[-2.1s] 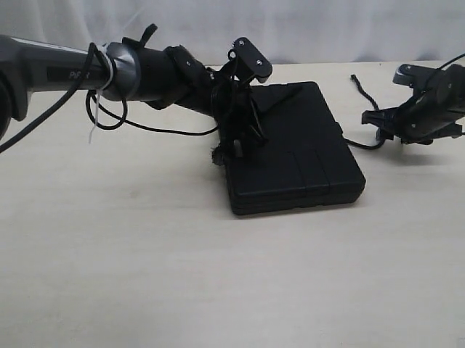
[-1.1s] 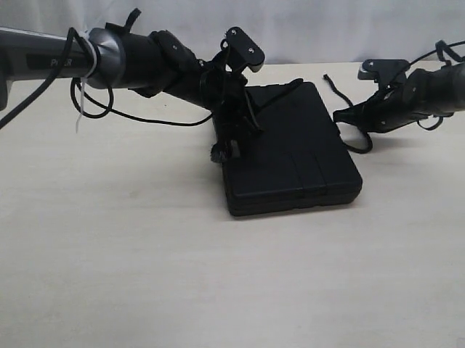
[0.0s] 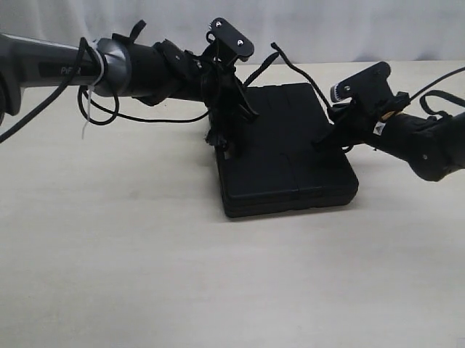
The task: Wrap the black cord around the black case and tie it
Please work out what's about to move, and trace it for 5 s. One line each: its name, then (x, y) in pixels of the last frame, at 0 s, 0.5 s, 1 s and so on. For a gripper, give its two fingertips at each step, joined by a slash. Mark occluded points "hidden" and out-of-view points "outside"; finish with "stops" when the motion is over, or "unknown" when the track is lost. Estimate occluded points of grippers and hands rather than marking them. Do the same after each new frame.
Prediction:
robot's left gripper: (243, 89)/(244, 90) (220, 77)/(221, 78) (229, 83)/(230, 84) (234, 78)/(235, 79) (230, 82)/(231, 82) (231, 82)/(232, 83) (232, 77)/(233, 78) (233, 79)/(234, 80) (233, 80)/(234, 81) (265, 98)/(265, 100) (286, 125)/(286, 126)
robot's right gripper: (328, 113)/(330, 112) (319, 118)/(322, 116) (318, 118)/(320, 116) (318, 118)/(320, 116) (318, 117)/(320, 116) (323, 114)/(325, 113) (323, 114)/(326, 113) (332, 112)/(334, 111) (330, 110)/(332, 108) (324, 108)/(326, 107) (317, 101)/(319, 100)

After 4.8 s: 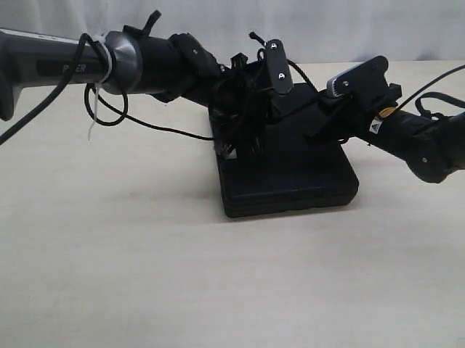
black cord: (282, 111) (280, 112) (277, 115) (275, 121) (275, 123) (275, 121) (273, 117) (272, 116) (272, 120) (273, 125) (273, 126)
robot's left gripper: (279, 115)/(279, 116) (284, 115)/(286, 121) (273, 74)/(280, 110) (262, 61)/(269, 98) (256, 90)/(257, 99) (260, 90)/(260, 91) (262, 84)/(263, 86) stops
robot's right gripper: (319, 102)/(321, 101) (314, 103)/(316, 101) (307, 106)/(309, 105) (293, 114)/(295, 112) (290, 118)/(292, 115) (291, 119)/(304, 102) (313, 99)/(334, 77) (299, 62)/(323, 45) (310, 106)/(326, 94) (342, 107)/(358, 92) (277, 97)/(293, 82)

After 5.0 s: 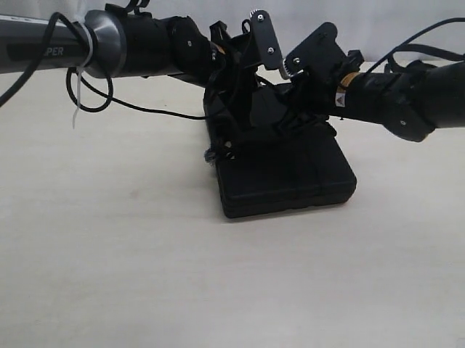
black plastic case: (279, 149) (279, 149) (279, 149) (279, 149) (279, 149) (279, 149) (289, 149) (289, 139) (306, 129) (305, 137) (302, 141)
black cord: (273, 126) (272, 129) (272, 130) (275, 127) (292, 109) (298, 100) (308, 98) (313, 87) (331, 77) (313, 95) (319, 107)
robot's left gripper: (262, 84)/(263, 86) (256, 92)/(257, 93) (253, 99)/(253, 101) (252, 92)/(254, 101) (260, 54)/(271, 99) (238, 46)/(257, 78) (245, 80)/(245, 80) stops
robot's right gripper: (277, 97)/(293, 82) (270, 109)/(287, 87) (262, 110)/(275, 91) (279, 95)/(281, 92) (335, 84)/(338, 82) (348, 71)/(351, 70) (375, 5)/(379, 5) outside outside outside (438, 28)/(441, 29)

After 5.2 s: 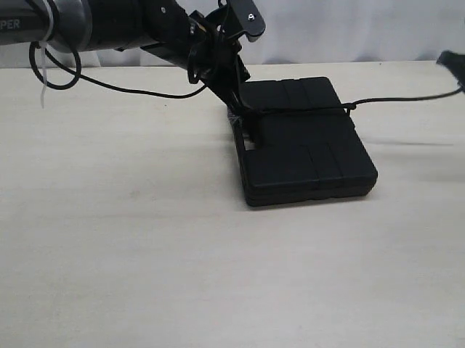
black plastic case: (302, 141) (302, 141) (298, 141) (267, 141) (251, 141) stops
black cord: (331, 108) (337, 112) (335, 112) (311, 113) (299, 114) stops
robot's left gripper: (246, 77)/(246, 77) (246, 77)/(246, 77) (246, 78)/(246, 78) (246, 82)/(246, 82) (225, 63)/(225, 63) (167, 15)/(167, 15) outside outside outside outside outside
robot's right gripper: (463, 80)/outside (435, 107)/outside (367, 140)/(370, 140) (324, 142)/(326, 142) (328, 103)/(331, 103) (418, 44)/(422, 43) outside outside outside stops

